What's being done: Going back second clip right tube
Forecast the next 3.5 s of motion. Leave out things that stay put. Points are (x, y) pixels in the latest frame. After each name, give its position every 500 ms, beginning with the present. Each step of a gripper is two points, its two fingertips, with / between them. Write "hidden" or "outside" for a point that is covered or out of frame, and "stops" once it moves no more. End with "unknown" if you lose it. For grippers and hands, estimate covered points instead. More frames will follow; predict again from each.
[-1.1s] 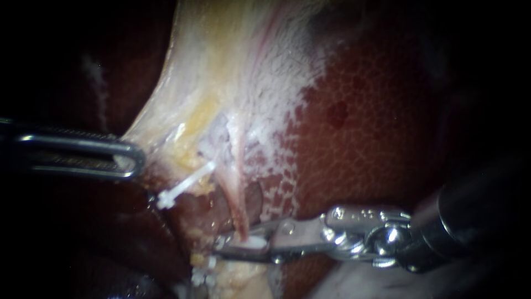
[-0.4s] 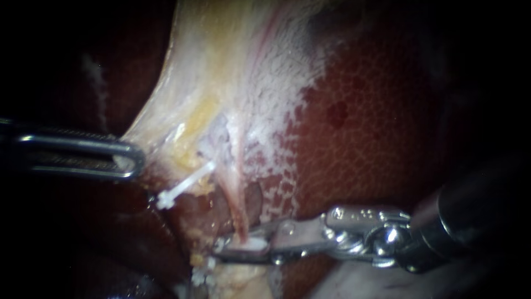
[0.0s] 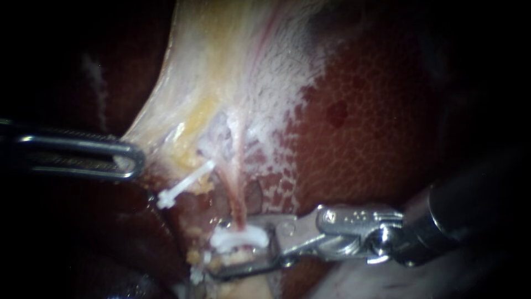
curved white surgical clip: (239, 238) (243, 238) (243, 238) (246, 234) (249, 230) (252, 229) (254, 230) (256, 230)
thin white surgical clip: (185, 185) (185, 185) (185, 185) (191, 180) (198, 175) (210, 176) (223, 178) (233, 179)
pale yellow gallbladder: (219, 86) (219, 86) (219, 86) (221, 84) (223, 83) (228, 82) (233, 82) (237, 82)
left gripper: (144, 164)/(143, 155) (143, 164)/(143, 155) (143, 164)/(142, 155) (150, 161)/(149, 152) (158, 158)/(157, 149) (170, 161)/(169, 152) (184, 166)/(183, 158) (195, 170)/(194, 163)
right gripper: (212, 224)/(208, 273) (238, 200)/(232, 257) (277, 183)/(270, 240) (294, 173)/(289, 232) (310, 163)/(308, 225) (315, 161)/(314, 224) stops

